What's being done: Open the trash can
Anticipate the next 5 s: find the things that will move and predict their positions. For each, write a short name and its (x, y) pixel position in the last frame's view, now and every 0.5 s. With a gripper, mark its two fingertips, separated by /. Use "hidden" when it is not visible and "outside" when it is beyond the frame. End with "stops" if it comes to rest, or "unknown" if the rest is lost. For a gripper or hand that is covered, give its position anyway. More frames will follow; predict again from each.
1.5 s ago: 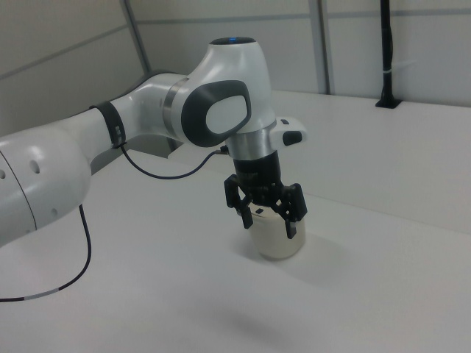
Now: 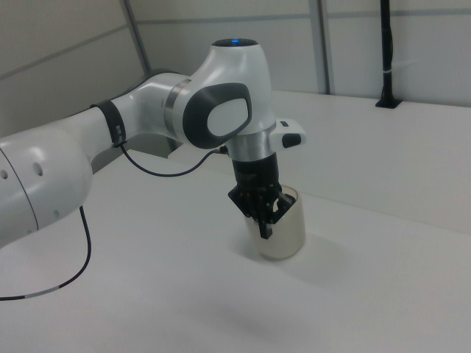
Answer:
cream trash can lid: (271, 201) (271, 201) (271, 201) (271, 201) (271, 196) (272, 186) (273, 176) stops
gripper: (269, 236)/(269, 236) (265, 211)/(265, 211) (266, 211)/(266, 211) (264, 205)/(264, 205) (266, 205)/(265, 205) (273, 205)/(269, 204) (288, 224)/(260, 220) (294, 224)/(253, 219) (291, 228)/(251, 222) stops

